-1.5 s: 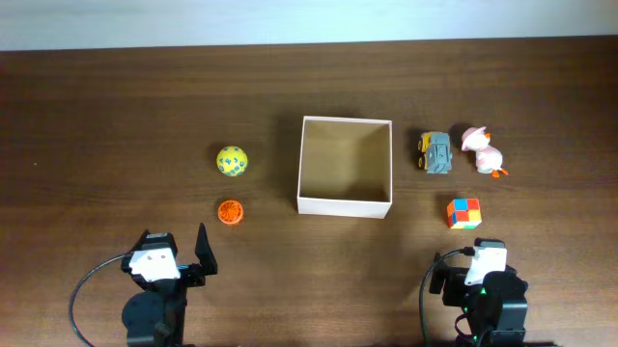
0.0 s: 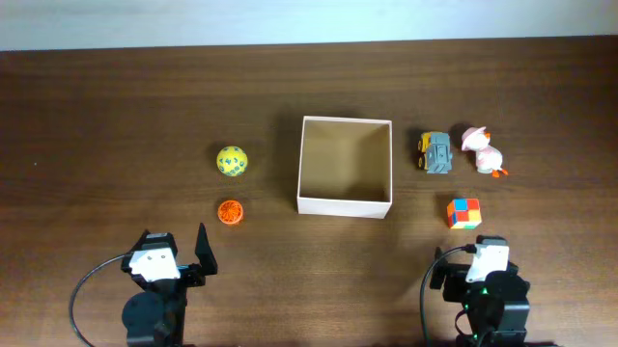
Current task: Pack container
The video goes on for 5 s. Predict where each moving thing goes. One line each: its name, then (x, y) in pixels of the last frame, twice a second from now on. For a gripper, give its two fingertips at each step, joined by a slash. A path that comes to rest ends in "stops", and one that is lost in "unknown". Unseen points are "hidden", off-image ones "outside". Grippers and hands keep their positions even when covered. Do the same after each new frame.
grey and yellow toy truck: (436, 152) (436, 152) (436, 152) (436, 152) (436, 152) (440, 148) (445, 143) (370, 127) (367, 161) stops
robot's left gripper: (150, 232)/(201, 226) (151, 233)/(202, 226) (145, 183)/(197, 174) (150, 146)/(198, 136) (139, 159)/(184, 145) stops
robot's right gripper: (439, 249)/(487, 253) (436, 220)/(481, 225) (436, 203)/(484, 208) (437, 126)/(487, 129) (420, 142)/(461, 147) (427, 157)/(446, 159) (436, 140)/(455, 144) (359, 140)/(379, 141) (356, 164)/(378, 165) (363, 134)/(405, 133) (482, 116)/(533, 129)

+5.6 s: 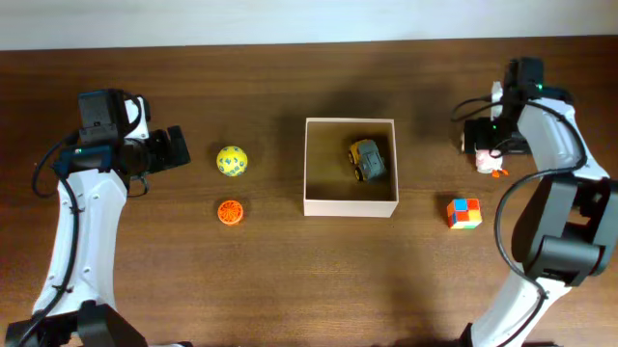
pink and white toy duck: (484, 151) (484, 151) (470, 146) (400, 116) (336, 140) (331, 147) (326, 154) (323, 160) stops
multicoloured puzzle cube: (464, 213) (464, 213) (464, 213) (464, 213) (464, 213) (464, 213) (464, 213) (464, 213) (465, 211) (453, 192) (399, 156)
robot's right gripper: (472, 149)/(515, 151) (476, 162)/(494, 164) (480, 157)/(480, 157) (397, 126)/(397, 126) (334, 150)/(338, 150) (320, 152)/(350, 150) (442, 122)/(487, 130) (444, 192)/(484, 195) (446, 215)/(473, 220) (450, 186)/(470, 188) (378, 158)/(399, 156)

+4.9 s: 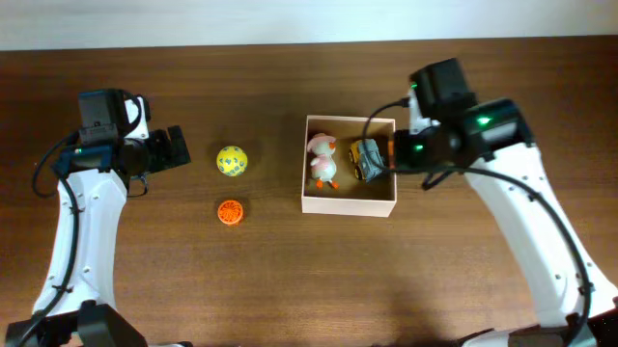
multicoloured puzzle cube: (406, 150) (374, 177) (360, 189) stops
yellow ball with blue marks: (232, 161) (232, 161) (232, 161) (232, 161) (232, 161) (232, 161) (231, 160) (242, 151) (264, 120) (342, 160) (332, 178)
robot's left gripper: (139, 160)/(185, 146) (139, 160)/(185, 146) (139, 159)/(185, 146) (165, 165)/(208, 151) (199, 143)/(240, 141) (216, 160)/(248, 160) (218, 163)/(247, 163) (230, 167)/(238, 167) (263, 121)/(273, 122) (340, 159)/(351, 162) (319, 164)/(355, 174)
robot's right gripper: (393, 158)/(415, 156) (357, 189)/(379, 187) (357, 173)/(394, 168) (475, 138)/(532, 159) (502, 144)/(554, 173) stops

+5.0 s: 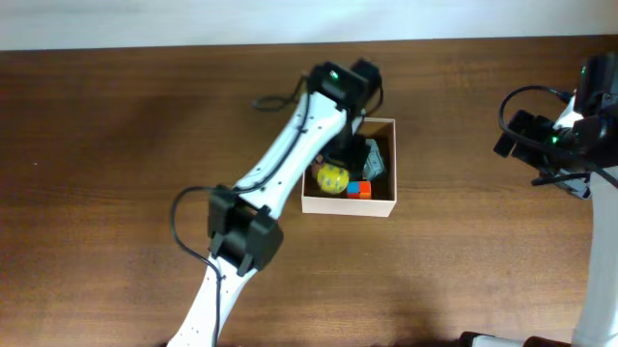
yellow ball with blue marks: (332, 178) (330, 191) stops
round orange toy: hidden hidden (230, 212) (230, 212) (230, 212) (230, 212) (228, 196) (230, 178) hidden (346, 173) (346, 173)
robot's left gripper: (319, 164)/(355, 174) (269, 103)/(322, 113) (206, 181)/(254, 184) (206, 210)/(247, 208) (209, 214)/(249, 212) (216, 218)/(249, 217) (220, 215)/(242, 214) (275, 130)/(299, 133) (336, 160)/(361, 169) (303, 110)/(351, 125) (154, 68)/(216, 59)

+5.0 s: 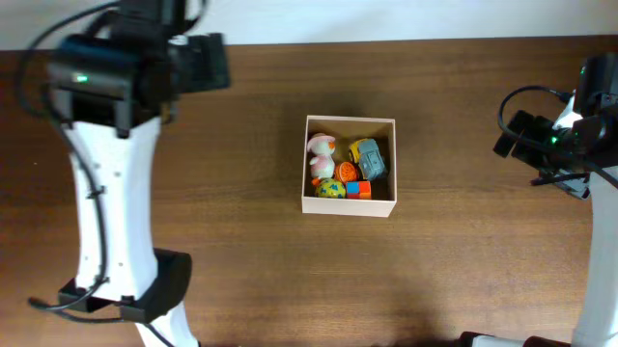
robot's left gripper: (154, 68)/(216, 59) (98, 72)/(162, 55) (98, 72)/(162, 55) (98, 72)/(162, 55) (98, 72)/(162, 55) (98, 72)/(162, 55) (98, 72)/(162, 55) (57, 72)/(128, 48) (110, 213)/(168, 196) (141, 244)/(193, 232) (147, 248)/(197, 236)
robot's right gripper: (501, 145)/(553, 173) (468, 147)/(524, 168) (496, 144)/(568, 149) (445, 217)/(501, 214) (438, 234)/(489, 234) stops

